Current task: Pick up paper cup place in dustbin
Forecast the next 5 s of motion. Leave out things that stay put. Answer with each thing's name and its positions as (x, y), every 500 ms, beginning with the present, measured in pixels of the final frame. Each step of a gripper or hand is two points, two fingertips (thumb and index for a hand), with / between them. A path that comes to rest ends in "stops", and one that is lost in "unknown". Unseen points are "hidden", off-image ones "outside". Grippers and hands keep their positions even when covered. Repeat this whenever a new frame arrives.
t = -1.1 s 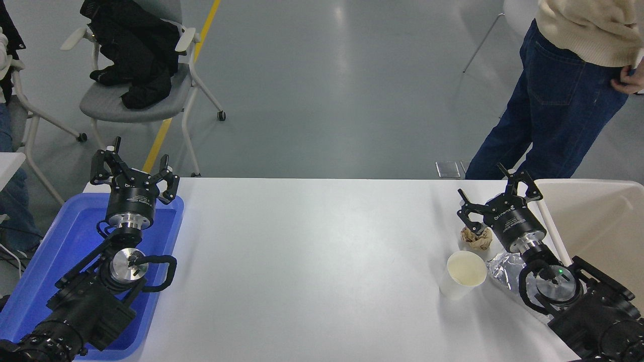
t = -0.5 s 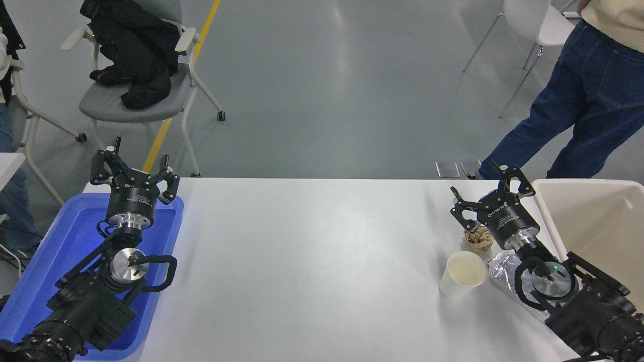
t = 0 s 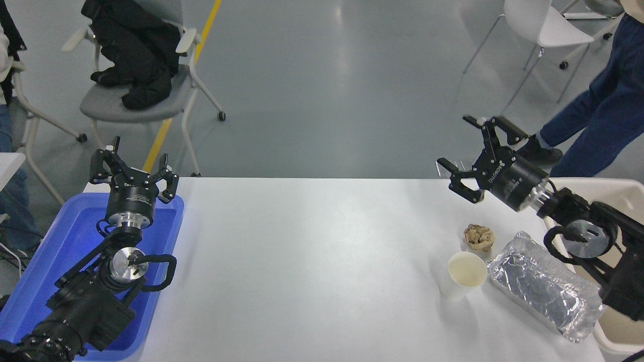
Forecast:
bystander's hand: outside (630, 23)/(614, 22) outside outside outside outside outside (619, 12)/(610, 12) outside outside outside
robot's right gripper: (462, 121)/(439, 161) (442, 127)/(454, 163) (452, 187)/(494, 194) (476, 203)/(530, 196) (481, 201)/(540, 198) (510, 195)/(563, 185) (504, 227)/(548, 221) (481, 247)/(522, 245) (464, 264)/(503, 263) (470, 274)/(484, 273) (476, 272)/(476, 272)

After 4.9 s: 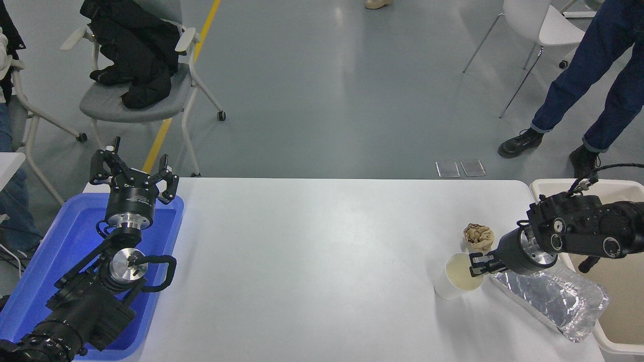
white paper cup: (459, 276) (470, 258) (518, 224) (550, 200) (578, 197) hidden (639, 238) (616, 264) hidden hidden hidden
bystander's hand: outside outside outside outside outside outside (637, 12)/(627, 17) (621, 16)/(612, 22) (561, 6)/(553, 12) (558, 7)/(552, 15) (558, 16)/(552, 24)
robot's right gripper: (476, 273)/(476, 273) (488, 258)/(488, 258) (545, 212)/(545, 212) (572, 193)/(572, 193) (622, 188)/(622, 188) outside outside (638, 245)/outside (616, 240)/outside (550, 209)/(593, 219) (499, 197)/(546, 204)

